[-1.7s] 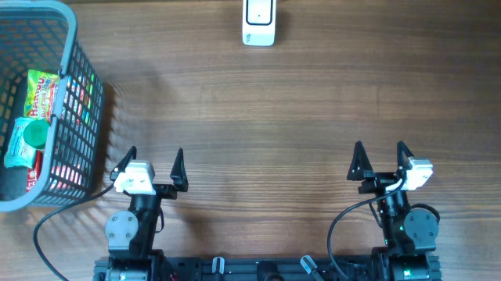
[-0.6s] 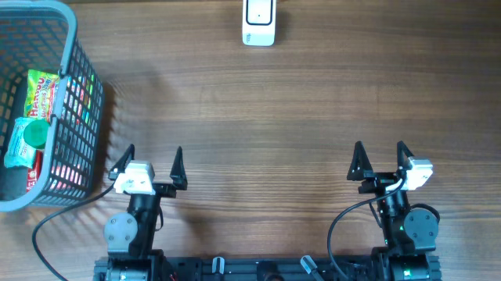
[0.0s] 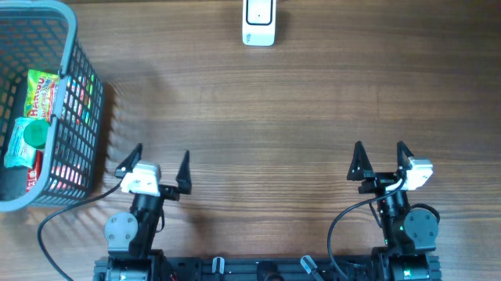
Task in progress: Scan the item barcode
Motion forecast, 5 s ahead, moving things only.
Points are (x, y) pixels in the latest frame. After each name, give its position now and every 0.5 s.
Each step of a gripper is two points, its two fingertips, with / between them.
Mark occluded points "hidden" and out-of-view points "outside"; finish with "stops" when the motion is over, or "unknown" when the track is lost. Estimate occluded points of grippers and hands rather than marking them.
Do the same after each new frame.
green-lidded jar: (38, 134) (38, 134) (38, 134) (38, 134) (38, 134) (38, 134) (38, 134) (38, 134) hidden hidden (82, 100)
robot's left gripper: (144, 145)/(186, 152) (121, 116)/(170, 124) (119, 82)/(161, 70) outside (1, 161)/(13, 119) (33, 162)/(44, 124) (23, 151)/(34, 112) (47, 148)/(59, 112) (47, 156)/(57, 125) (53, 160)/(62, 138) outside

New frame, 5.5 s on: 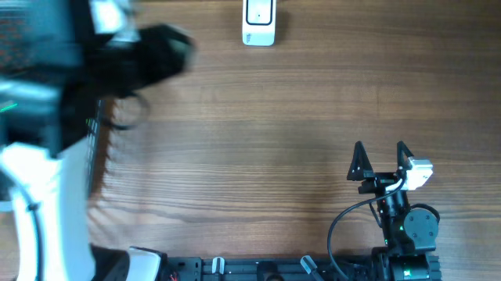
green-lidded jar: (177, 48) (276, 123) (277, 150) hidden (253, 124) stops
small pink packet: hidden (67, 173) (67, 173) (67, 173) (67, 173) hidden (67, 173) (67, 173) (67, 173) (67, 173) (37, 116)
robot's left gripper: (168, 58)/(199, 48) (282, 118)/(302, 134) (273, 138)/(286, 154) (235, 122)/(252, 154) (209, 89)/(232, 119) (104, 79)/(162, 67) outside (38, 169)/(50, 130) (63, 178)/(73, 145) (66, 172)/(66, 172) outside

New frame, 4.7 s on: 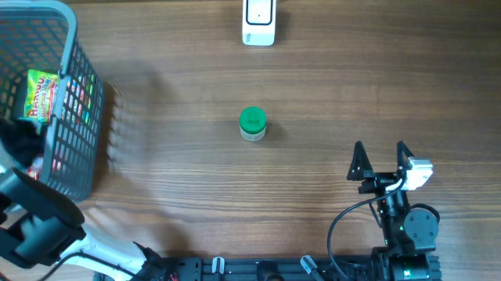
small pink packet: (42, 164) (33, 84) (258, 88) (284, 123) (311, 157) stops
robot's left gripper: (39, 151)/(39, 151) (23, 71)/(23, 71) (255, 72)/(255, 72) (304, 134)/(304, 134) (301, 156)/(316, 144) (293, 129)/(325, 108) (198, 80)/(237, 42) (5, 98)/(27, 34) outside (12, 172)/(11, 132) (27, 184)/(26, 149)

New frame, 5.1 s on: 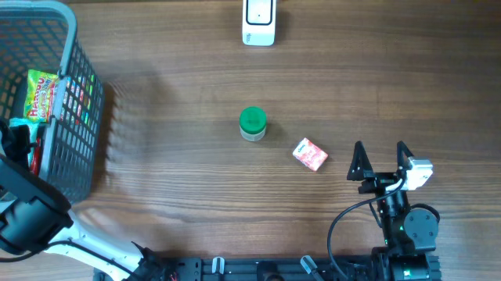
green Haribo candy bag: (58, 98) (56, 99) (52, 101) (52, 101) (52, 101) (52, 101) (49, 98) (19, 94) (29, 94) (154, 123) (206, 154)
teal wipes packet: (21, 143) (18, 143) (14, 143) hidden hidden hidden hidden (11, 158) stops
robot's left gripper: (26, 184)/(25, 149) (24, 185)/(23, 150) (13, 185)/(14, 150) (23, 174)/(30, 144) (40, 147)/(48, 113) (57, 123)/(59, 88) (68, 112)/(68, 112) outside (5, 119)/(5, 119) (150, 133)/(150, 133) (208, 156)/(208, 156)

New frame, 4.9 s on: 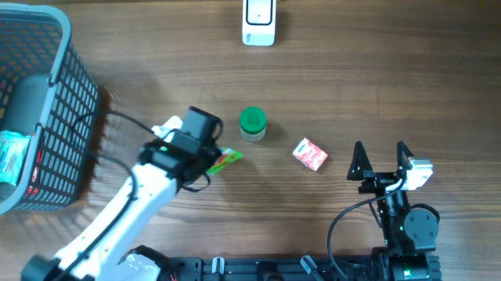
robot's left gripper: (203, 156)/(203, 156) (201, 172)/(214, 162) (182, 151)/(215, 125) (130, 99)/(174, 71) (44, 93)/(89, 53) outside outside (8, 169)/(10, 128) (28, 170)/(32, 135) (33, 172)/(40, 138) (36, 167)/(40, 147)

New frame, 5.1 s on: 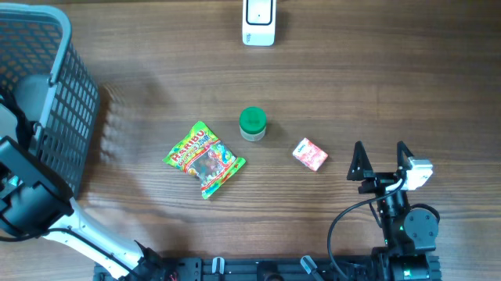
red stick sachet: hidden (8, 155) (3, 147) (43, 86) (192, 118) (268, 146) (270, 159) stops
robot's left gripper: (38, 162)/(39, 157) (41, 163)/(41, 163) outside (47, 59)/(47, 59) (246, 98)/(246, 97) (302, 144)/(302, 144) (291, 147)/(296, 145) (265, 137)/(301, 124) (212, 114)/(253, 91) (24, 124)/(44, 70) outside

